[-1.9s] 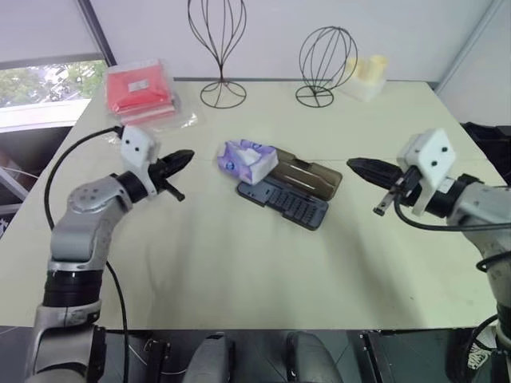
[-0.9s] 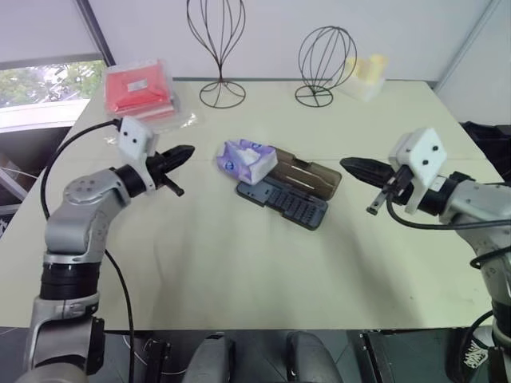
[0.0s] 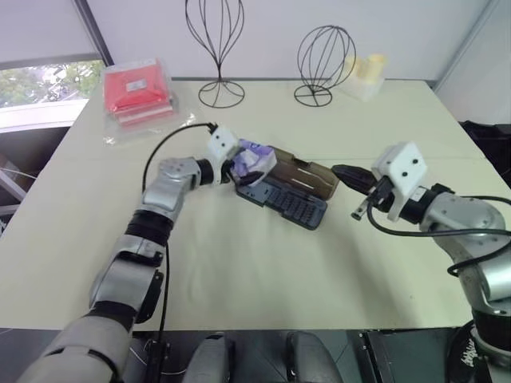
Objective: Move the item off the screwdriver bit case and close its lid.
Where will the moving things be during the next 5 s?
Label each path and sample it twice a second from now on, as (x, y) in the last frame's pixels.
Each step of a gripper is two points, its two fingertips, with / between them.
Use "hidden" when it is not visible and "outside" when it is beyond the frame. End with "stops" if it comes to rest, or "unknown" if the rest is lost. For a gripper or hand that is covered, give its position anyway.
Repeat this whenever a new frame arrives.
purple tissue pack: (248, 161) (230, 155) (137, 150) (47, 208) (33, 220) (34, 223) (34, 224) (30, 227) stops
dark screwdriver bit case: (289, 188) (288, 187) (284, 187) (288, 187) (289, 188) (283, 186) (283, 186) (281, 185) (285, 203) (280, 209) (275, 224)
left gripper: (244, 148)/(263, 173) (229, 152)/(241, 164) (133, 137)/(151, 140) (46, 186)/(68, 189) (60, 154)/(106, 151) (158, 138)/(201, 147) (181, 140)/(221, 154) (179, 142)/(218, 156) (176, 141)/(216, 156) stops
right gripper: (331, 169)/(332, 167) (333, 170)/(334, 167) (320, 173)/(321, 170) (302, 173)/(303, 169) (302, 181)/(303, 177) (312, 169)/(329, 159) (312, 160)/(329, 160) (314, 173)/(320, 173) (310, 184)/(312, 184) (308, 191)/(311, 193) (307, 206)/(309, 207)

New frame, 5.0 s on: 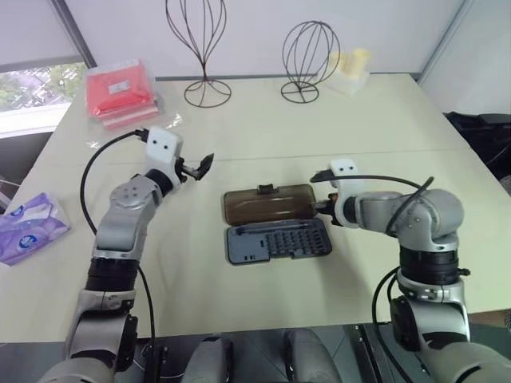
dark screwdriver bit case: (275, 224) (283, 242) (290, 253) (294, 261) (293, 269) (294, 271) (295, 271) (295, 271) (295, 271) (294, 271) (290, 267)
left gripper: (174, 140)/(213, 153) (174, 139)/(213, 153) (173, 139)/(212, 152) (176, 136)/(216, 150) (178, 138)/(216, 152) (192, 145)/(221, 162) (234, 220)/(238, 241) (248, 258)/(249, 270) (261, 296)/(260, 299) (264, 295)/(263, 298) (262, 289)/(261, 291)
right gripper: (307, 206)/(309, 207) (314, 221)/(315, 223) (323, 235)/(323, 237) (331, 243)/(331, 246) (328, 248)/(329, 251) (320, 245)/(337, 235) (310, 202)/(342, 193) (303, 209)/(325, 189) (296, 215)/(309, 184) (297, 229)/(305, 202) (297, 227)/(306, 209)

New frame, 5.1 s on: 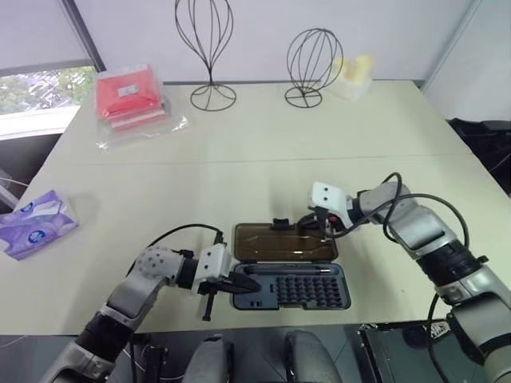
dark screwdriver bit case: (289, 266) (283, 255) (276, 243) (269, 242) (271, 244) (267, 235) (270, 237) (271, 245) (273, 252) (273, 259) (273, 259)
left gripper: (261, 287)/(260, 290) (246, 276)/(245, 279) (232, 205)/(232, 207) (237, 190)/(237, 192) (238, 213)/(238, 216) (236, 213)/(236, 216) (240, 211)/(240, 214) (245, 218)/(245, 221) (250, 226)/(250, 229) (254, 253)/(253, 257) (256, 239)/(255, 242)
right gripper: (297, 226)/(307, 210) (291, 217)/(294, 215) (285, 203)/(287, 201) (278, 199)/(279, 197) (277, 198)/(279, 195) (280, 193)/(282, 191) (282, 211)/(287, 175) (301, 211)/(310, 172) (320, 210)/(334, 170) (319, 216)/(334, 176) (302, 240)/(312, 215)

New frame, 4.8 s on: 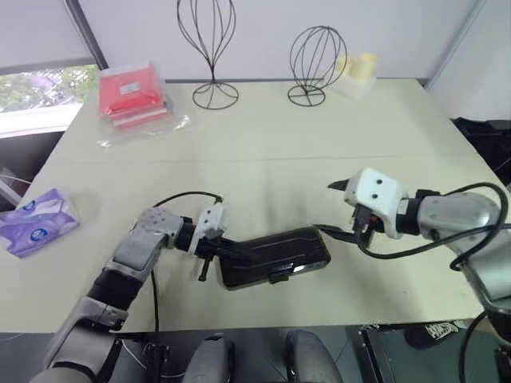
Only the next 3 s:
left gripper: (256, 255)/(255, 259) (255, 214)/(255, 216) (272, 222)/(272, 224) (279, 229)/(279, 232) (278, 231)/(278, 234) (270, 223)/(270, 226) (252, 201)/(252, 203)
right gripper: (312, 225)/(327, 186) (287, 263)/(288, 259) (273, 273)/(274, 270) (267, 276)/(268, 272) (268, 278)/(269, 275) (287, 272)/(287, 269) (334, 243)/(335, 241)

